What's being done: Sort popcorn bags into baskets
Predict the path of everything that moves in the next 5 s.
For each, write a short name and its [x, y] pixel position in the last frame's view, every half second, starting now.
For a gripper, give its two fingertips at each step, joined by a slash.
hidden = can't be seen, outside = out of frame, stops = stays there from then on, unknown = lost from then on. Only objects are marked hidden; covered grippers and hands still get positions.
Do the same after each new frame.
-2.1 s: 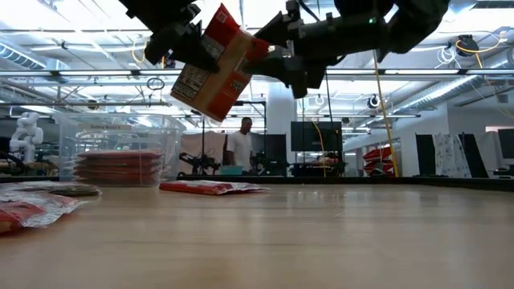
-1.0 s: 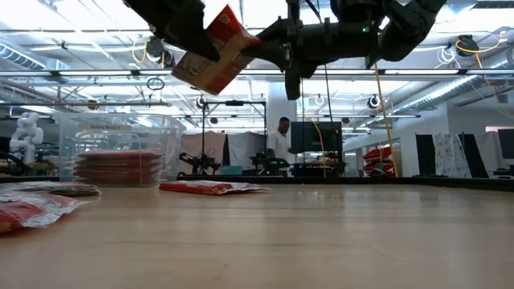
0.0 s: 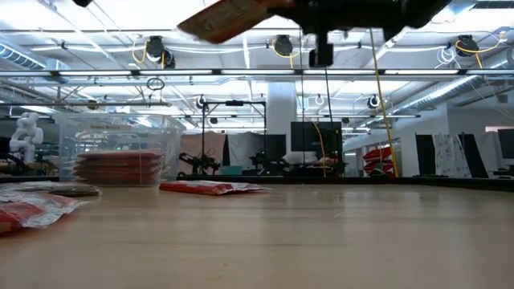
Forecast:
red popcorn bag: [230, 16] hidden hidden hidden [230, 10] [211, 31] [191, 52] [163, 74] [137, 89] [128, 102] [124, 117]
robot's left gripper: outside outside outside outside [239, 1]/outside [212, 32]/[212, 29] [179, 39]/[179, 36] [158, 60]/[158, 59] [128, 74]/[129, 73] [125, 85]/[126, 83] [123, 101]/[125, 99]
robot's right gripper: [269, 6]/[269, 8] outside outside outside outside/[295, 4] [314, 59]/[316, 78] [321, 71]/[321, 84] [321, 68]/[325, 84] [313, 60]/[318, 77] [302, 52]/[308, 69] [301, 52]/[308, 69]

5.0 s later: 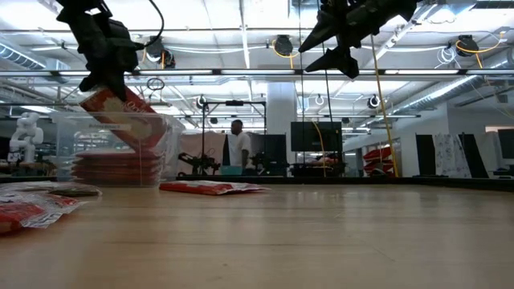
red popcorn bag: [124, 117] [123, 119] [122, 124] [122, 127] [121, 138] [120, 150] stops
robot's left gripper: [123, 101]/[125, 99] [120, 103]/[123, 101] [118, 107]/[124, 101] [115, 109]/[125, 107] [98, 114]/[108, 114] [81, 101]/[91, 101] [139, 85]/[146, 79] [162, 73]/[165, 64] [171, 114]/[170, 106] [164, 156]/[164, 155] [152, 179]/[151, 180]
robot's right gripper: [301, 52]/[308, 69] [301, 51]/[307, 69] [301, 51]/[307, 69] [301, 52]/[307, 69] [301, 51]/[307, 69] [301, 51]/[308, 69] [300, 53]/[308, 70] [287, 66]/[299, 84] [275, 90]/[289, 109] [246, 126]/[256, 139] [247, 162]/[260, 172]

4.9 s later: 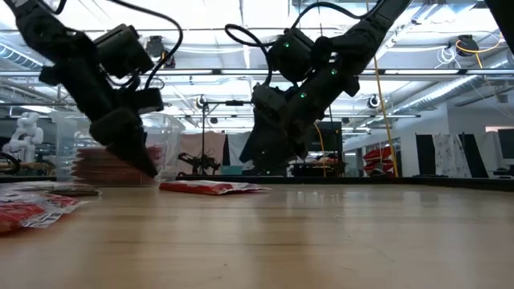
red popcorn bag: [213, 188] [213, 188] [221, 187] [223, 185] [222, 181] [217, 166] [204, 134] [209, 136] [219, 133] [231, 119] [248, 90]
robot's left gripper: [158, 173]/[156, 174] [166, 173]/[166, 174] [174, 191]/[175, 192] [174, 192]/[175, 192] [174, 191]/[176, 191] [187, 161]/[188, 157] [210, 83]/[211, 72] [215, 112]/[223, 110] [217, 115]/[220, 115] [220, 98]/[220, 97] [239, 66]/[239, 64]
robot's right gripper: [247, 159]/[259, 170] [248, 163]/[261, 173] [262, 178]/[280, 192] [259, 174]/[277, 192] [259, 173]/[262, 178] [254, 155]/[254, 155] [234, 115]/[234, 115] [230, 103]/[230, 103] [229, 96]/[229, 96] [234, 79]/[236, 87] [267, 51]/[272, 69]

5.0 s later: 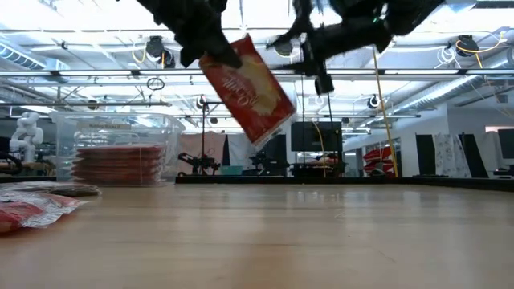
red popcorn bag: [248, 90] [275, 19] [275, 9] [272, 15] [268, 22] [271, 10] [253, 1] hidden hidden hidden [201, 2]
robot's left gripper: [239, 66]/[239, 64] [255, 4]/[256, 1] outside outside [243, 3]/outside outside outside outside outside outside outside
robot's right gripper: [267, 51]/[272, 69] outside outside outside/[259, 7] [261, 4]/[261, 7] [269, 0]/[269, 2] outside outside outside outside outside

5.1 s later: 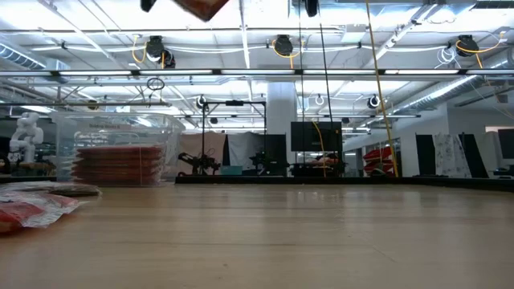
red popcorn bag: [201, 2] [177, 31] [147, 64] [136, 87] [130, 94] [120, 111] [119, 126] [118, 142] stops
robot's left gripper: outside [162, 27]/[162, 26] [126, 56]/[126, 55] [119, 77]/[119, 76] [117, 82]/[116, 81] [104, 97]/[104, 97] [113, 100]/[111, 99] [120, 101]/[119, 100] [129, 95]/[129, 92] [149, 86]/[149, 80] [165, 71]/[168, 62]
robot's right gripper: outside outside/[284, 10] [287, 8]/[290, 19] [287, 8]/[290, 19] [287, 8]/[290, 19] [287, 7]/[290, 19] [287, 7]/[290, 19] [285, 6]/[289, 17] [285, 6]/[288, 17] [286, 6]/[289, 17] [308, 7]/[310, 18]

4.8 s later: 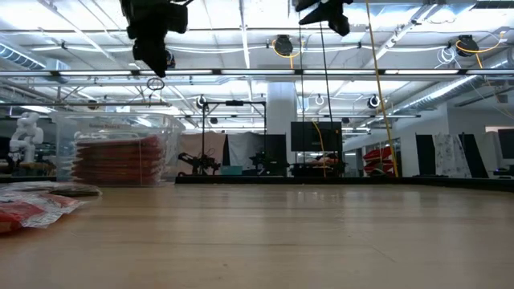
red popcorn bag: [48, 189] [48, 189] [48, 189] [48, 189] [48, 189] [48, 189] [51, 184] [55, 178] [106, 139] [188, 77] [270, 16]
robot's left gripper: [163, 77]/[165, 70] [154, 55]/[162, 43] [123, 57]/[140, 46] [76, 71]/[100, 67] [41, 112]/[69, 114] [55, 161]/[82, 166] [54, 190]/[69, 197] [64, 194]/[65, 194] [128, 107]/[128, 106] [185, 10]/[185, 10] outside
robot's right gripper: [296, 11]/[299, 22] outside/[319, 2] outside outside outside outside outside outside outside outside outside

